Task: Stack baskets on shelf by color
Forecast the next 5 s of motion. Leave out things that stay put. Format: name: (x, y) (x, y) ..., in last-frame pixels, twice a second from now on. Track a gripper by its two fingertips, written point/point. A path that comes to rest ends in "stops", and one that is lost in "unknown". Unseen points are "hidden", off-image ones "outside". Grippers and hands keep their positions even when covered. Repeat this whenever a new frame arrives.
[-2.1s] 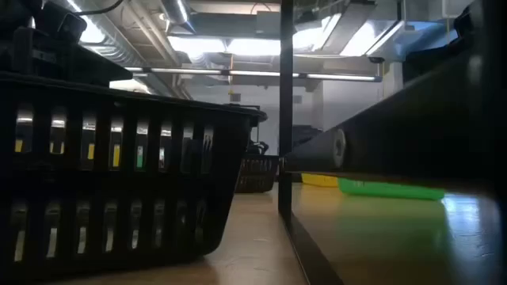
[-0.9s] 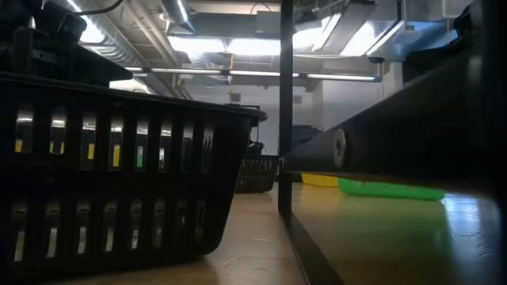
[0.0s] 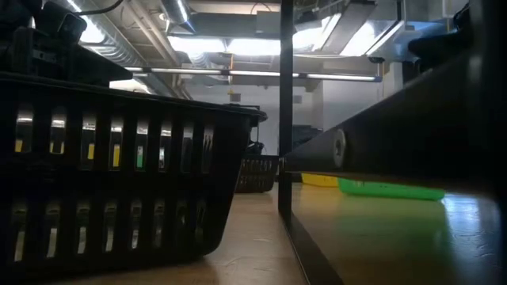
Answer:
robot's left gripper: (131, 74)/(131, 74) (131, 74)/(131, 74) (131, 74)/(131, 74) (131, 74)/(131, 74) (131, 74)/(131, 74) (128, 23)/(128, 23) (129, 15)/(129, 15) stops
robot's right gripper: (408, 39)/(407, 40) (397, 17)/(397, 17) (367, 18)/(367, 18) (371, 12)/(371, 12) (377, 5)/(377, 5) (372, 25)/(372, 25) (397, 48)/(397, 48) (400, 47)/(400, 53) (396, 69)/(393, 77) (378, 108)/(382, 111) (380, 145)/(384, 146)

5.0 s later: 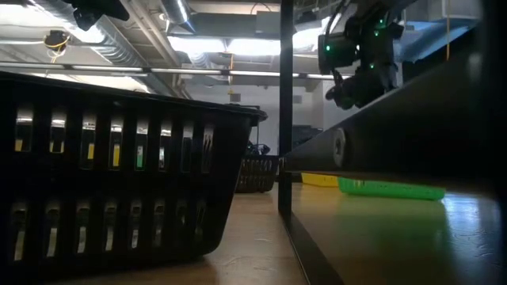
green plastic basket: (391, 177) (389, 175) (380, 166) (369, 127) (393, 88) (417, 49) (446, 16) (487, 9) hidden hidden hidden
robot's left gripper: (131, 17)/(131, 17) (130, 17)/(130, 17) (131, 17)/(131, 17) (130, 17)/(130, 17) (130, 17)/(130, 17) (130, 17)/(130, 17) (137, 6)/(137, 6) (139, 10)/(139, 10) stops
robot's right gripper: (380, 145)/(384, 146) (386, 172)/(390, 172) (381, 164)/(381, 165) (373, 101)/(373, 101) (383, 43)/(383, 43) outside outside outside outside outside outside

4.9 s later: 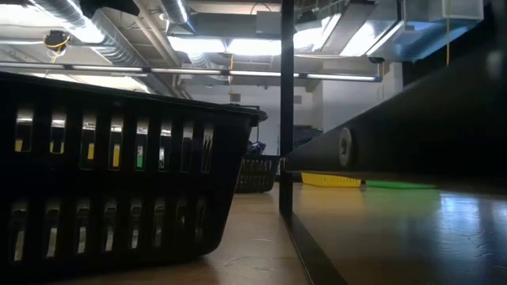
robot's left gripper: (141, 11)/(141, 11) (141, 11)/(141, 11) (141, 11)/(141, 11) (141, 12)/(141, 12) (139, 0)/(139, 0) (139, 0)/(139, 0) outside outside (146, 5)/(146, 5) (162, 3)/(162, 3) (150, 26)/(150, 26)
robot's right gripper: outside outside outside outside outside outside outside outside outside (361, 8)/(361, 8) (319, 34)/(319, 34)

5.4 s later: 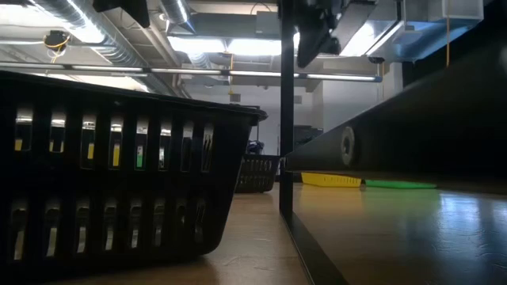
black plastic basket: (236, 173) (236, 173) (236, 173) (236, 173) (236, 173) (236, 173) (238, 170) (235, 117) (267, 56) (312, 19) (348, 2)
robot's right gripper: (297, 66)/(298, 68) (269, 116)/(276, 120) (263, 145)/(272, 149) (253, 149)/(262, 153) (254, 152)/(263, 156) (247, 166)/(255, 169) (248, 167)/(249, 167) (241, 102)/(241, 102) (279, 49)/(279, 49) outside outside

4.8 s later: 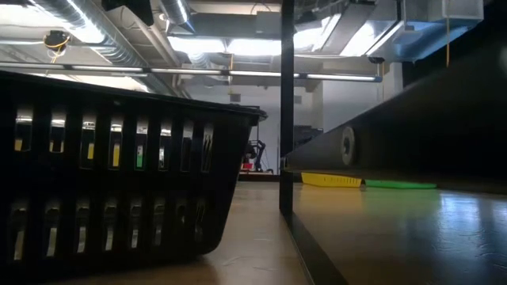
black plastic basket: (330, 2) (375, 2) (440, 16) (475, 35) (491, 44) hidden hidden hidden hidden hidden hidden
robot's right gripper: outside outside (401, 23)/(401, 23) (453, 49)/(453, 49) (487, 88)/(487, 88) (490, 92)/(487, 96) (485, 81)/(476, 92) (502, 70)/(496, 76) (505, 65)/(493, 81) outside/(503, 59) outside

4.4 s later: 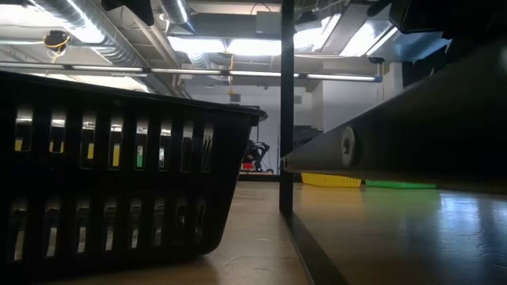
robot's left gripper: (154, 23)/(154, 23) (154, 23)/(154, 23) (154, 23)/(154, 23) (154, 23)/(154, 23) (154, 23)/(154, 23) (154, 23)/(154, 23) (154, 20)/(154, 20) (161, 0)/(161, 0) stops
robot's right gripper: outside outside outside outside outside (502, 30)/(502, 30) (397, 39)/(397, 39) (466, 24)/(466, 24) (499, 48)/(499, 48) outside (420, 35)/(420, 35)

